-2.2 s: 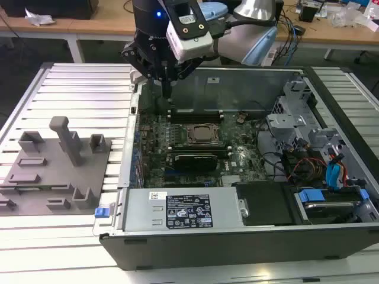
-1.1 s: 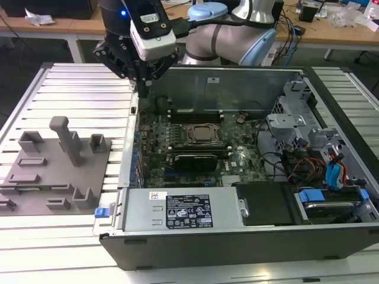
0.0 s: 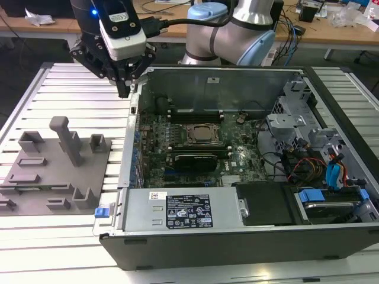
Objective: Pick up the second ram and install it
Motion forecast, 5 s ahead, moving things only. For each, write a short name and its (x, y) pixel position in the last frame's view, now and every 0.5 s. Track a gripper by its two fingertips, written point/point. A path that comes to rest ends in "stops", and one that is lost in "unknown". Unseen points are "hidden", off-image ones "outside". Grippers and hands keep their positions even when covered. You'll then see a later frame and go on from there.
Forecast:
gripper: (119, 99)/(119, 99) (114, 99)/(114, 99) (107, 99)/(107, 99) (99, 99)/(99, 99) (90, 99)/(90, 99) (84, 99)/(84, 99) (75, 99)/(75, 99) (66, 99)/(66, 99) (57, 99)/(56, 99) (51, 99)/(51, 99) (45, 99)/(45, 99)

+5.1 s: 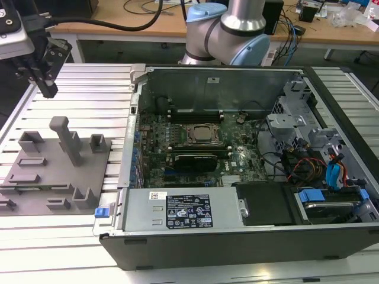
gripper: (44, 99)/(43, 99) (37, 99)/(37, 99) (29, 99)/(28, 99) (19, 99)/(19, 99) (15, 100)/(14, 100) (10, 105)/(9, 105) (4, 112)/(4, 112) outside stops

